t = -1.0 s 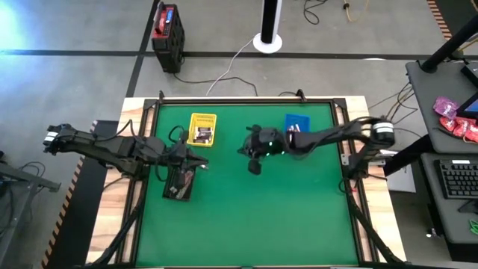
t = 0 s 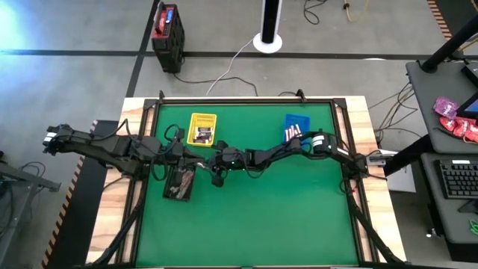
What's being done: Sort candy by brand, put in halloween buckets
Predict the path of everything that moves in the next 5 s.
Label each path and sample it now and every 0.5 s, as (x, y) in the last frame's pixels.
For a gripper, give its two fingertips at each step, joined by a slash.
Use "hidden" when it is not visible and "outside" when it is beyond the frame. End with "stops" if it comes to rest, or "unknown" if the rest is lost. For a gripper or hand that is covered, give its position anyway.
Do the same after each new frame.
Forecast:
red and white wrapped candy: (201, 165) (200, 165) (199, 166) (199, 166) (200, 165) (204, 161) (218, 148) hidden hidden hidden (297, 137)
left gripper: (204, 161)/(205, 159) (204, 161)/(205, 158) (204, 161)/(205, 158) (204, 161)/(205, 158) (204, 160)/(205, 158) (205, 160)/(205, 158) (204, 158)/(205, 157) (204, 158)/(205, 156) (204, 158)/(205, 156) (194, 157)/(195, 155) (177, 155)/(177, 153)
right gripper: (205, 161)/(204, 167) (203, 162)/(202, 169) (202, 163)/(201, 169) (202, 163)/(201, 169) (201, 163)/(201, 167) (204, 160)/(204, 163) (219, 148)/(220, 151) (282, 138)/(282, 141) (289, 136)/(291, 140) (294, 139)/(296, 143) (299, 145)/(299, 148)

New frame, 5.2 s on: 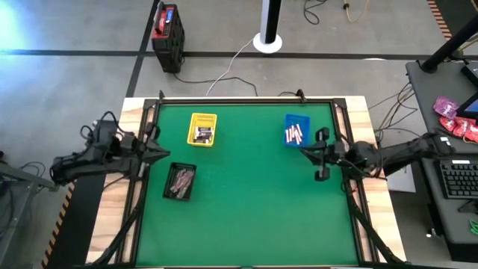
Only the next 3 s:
left gripper: (170, 154)/(170, 152) (181, 162)/(181, 159) (191, 168)/(192, 166) stops
right gripper: (300, 147)/(300, 150) (315, 147)/(314, 152) (316, 138)/(314, 142) stops

